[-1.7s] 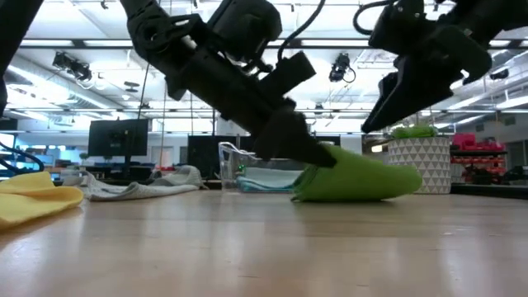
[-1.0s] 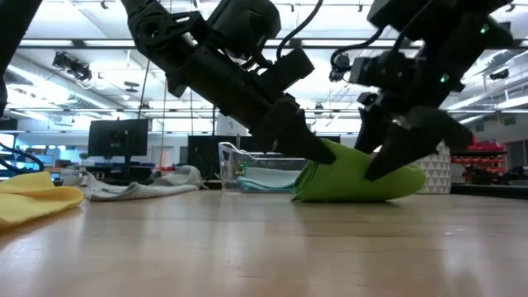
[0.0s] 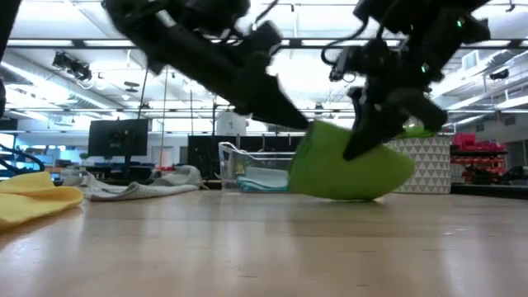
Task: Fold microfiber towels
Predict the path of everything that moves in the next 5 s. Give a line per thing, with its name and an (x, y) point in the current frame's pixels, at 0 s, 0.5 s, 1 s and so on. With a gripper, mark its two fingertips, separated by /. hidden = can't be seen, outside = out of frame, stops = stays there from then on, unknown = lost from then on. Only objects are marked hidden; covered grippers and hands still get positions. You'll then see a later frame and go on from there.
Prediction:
green microfiber towel: (348, 163) (306, 116) (285, 117) (283, 143) (285, 164) (280, 166) (278, 167) (276, 169) (276, 171) (282, 172) (281, 173)
robot's left gripper: (305, 127)/(310, 126) (230, 124)/(232, 116) (221, 130)/(221, 123) (219, 135)/(219, 128) (219, 135)/(219, 128) (218, 136)/(218, 130) stops
robot's right gripper: (346, 158)/(345, 158) (299, 93)/(300, 92) (276, 99)/(276, 99) (277, 129)/(276, 129) (278, 156)/(278, 156) (273, 157)/(273, 156) (275, 121)/(276, 121) (273, 159)/(273, 159) (278, 144)/(279, 144) (295, 173)/(296, 173) (278, 158)/(279, 158)

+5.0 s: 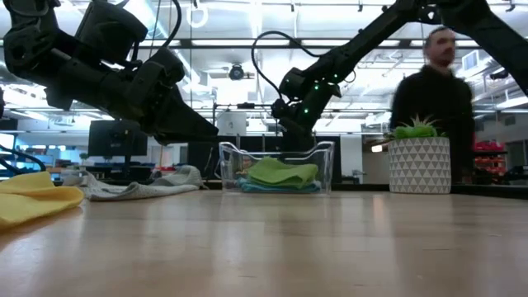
yellow microfiber towel: (31, 200) (31, 200) (31, 200) (31, 200) (31, 200) (31, 199) (29, 199) (37, 186) (84, 127) (131, 117) (179, 140)
robot's left gripper: (217, 140)/(218, 133) (217, 139)/(218, 133) (218, 137)/(218, 137) (199, 134)/(199, 134) (83, 126)/(76, 124) outside (9, 220)/outside (5, 128)/(4, 128) (184, 5)/(184, 5) outside outside
robot's right gripper: (278, 158)/(279, 158) (274, 165)/(274, 165) (280, 114)/(280, 114) (315, 80)/(315, 81) (316, 51)/(316, 52) (323, 37)/(323, 38) (322, 33)/(322, 33) (323, 32)/(323, 33) (337, 18)/(336, 18) (384, 4)/(384, 4) (398, 8)/(398, 9)

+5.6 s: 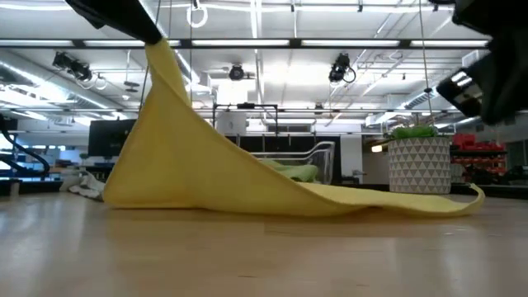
yellow microfiber towel: (235, 167) (235, 167) (236, 171) (268, 132) (282, 120) (283, 115) (280, 113) (286, 114) (293, 116) (286, 123) (312, 118)
robot's left gripper: (161, 39)/(160, 39) (160, 41)/(160, 41) (156, 53)/(156, 53) (151, 40)/(151, 40) (170, 40)/(170, 40) (178, 24)/(178, 25) (176, 24)/(176, 24) (168, 28)/(169, 28) (96, 42)/(96, 41) outside (107, 27)/(107, 27)
robot's right gripper: (493, 115)/(482, 119) (498, 172)/(460, 175) (485, 205)/(476, 205) (429, 108)/(428, 108) (396, 56)/(396, 56) (390, 56)/(390, 56) (390, 55)/(390, 55) (396, 44)/(396, 44) (472, 31)/(472, 31) outside (514, 21)/(512, 22)

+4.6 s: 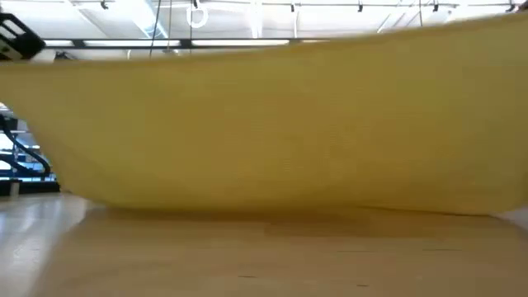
yellow microfiber towel: (285, 124) (310, 121) (296, 122) (287, 122) (299, 143) (311, 159) (309, 179) (303, 184) (302, 189) (302, 194) (302, 196)
robot's left gripper: outside (119, 27)/(119, 27) (163, 38)/(163, 38) (163, 49)/(163, 49) (103, 87)/(103, 87) (117, 125)/(117, 125) (152, 136)/(153, 136) (151, 156)/(153, 156) (157, 137)/(160, 136) (168, 158)/(168, 157) (166, 183)/(161, 183)
robot's right gripper: outside (485, 29)/(485, 30) (414, 62)/(414, 62) (404, 62)/(404, 62) (487, 96)/(487, 96) (506, 120)/(506, 120) (447, 140)/(447, 140) (422, 146)/(422, 146) (421, 167)/(423, 170) (402, 158)/(405, 164) (399, 156)/(402, 162)

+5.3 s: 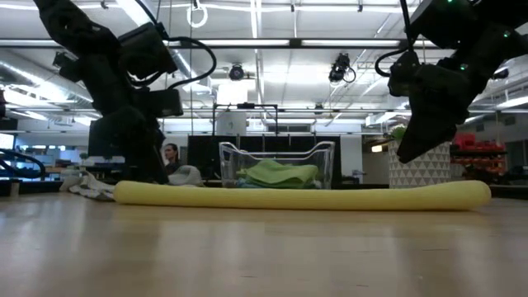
yellow microfiber towel: (302, 196) (302, 196) (302, 196) (302, 196) (285, 185) (272, 176) (271, 174) (279, 174) stops
robot's left gripper: (166, 183)/(164, 183) (165, 183)/(162, 184) (164, 193)/(160, 194) (169, 186)/(169, 186) (186, 138)/(186, 138) (186, 110)/(186, 109) (186, 103)/(185, 103) (183, 108)/(183, 107) stops
robot's right gripper: (399, 156)/(402, 162) (400, 156)/(402, 163) (400, 156)/(401, 163) (404, 161)/(405, 167) (406, 174)/(406, 177) (396, 181)/(387, 185) (402, 197)/(393, 200) (409, 190)/(405, 191) (418, 179)/(414, 182) (426, 195)/(419, 198) (424, 187)/(421, 188)

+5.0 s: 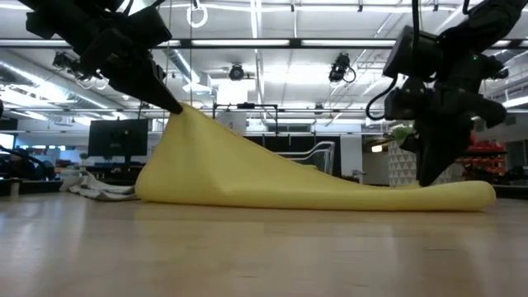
yellow microfiber towel: (278, 175) (292, 183) (306, 190) (319, 196) (328, 195) (332, 195) stops
robot's left gripper: (181, 111)/(181, 111) (184, 134)/(184, 134) (187, 148)/(187, 148) (188, 150)/(188, 149) (192, 173)/(192, 173) (206, 165)/(206, 166) (211, 184)/(211, 184) (216, 175)/(216, 175) (209, 124)/(209, 124) (195, 116)/(195, 115) (194, 114)/(194, 114)
robot's right gripper: (424, 187)/(421, 188) (427, 178)/(426, 179) (423, 185)/(421, 186) (399, 154)/(398, 158) (434, 201)/(434, 202) (394, 161)/(395, 161) (357, 170)/(357, 170) (306, 156)/(306, 156) (273, 137)/(275, 139) (247, 163)/(247, 163) (228, 160)/(228, 160)

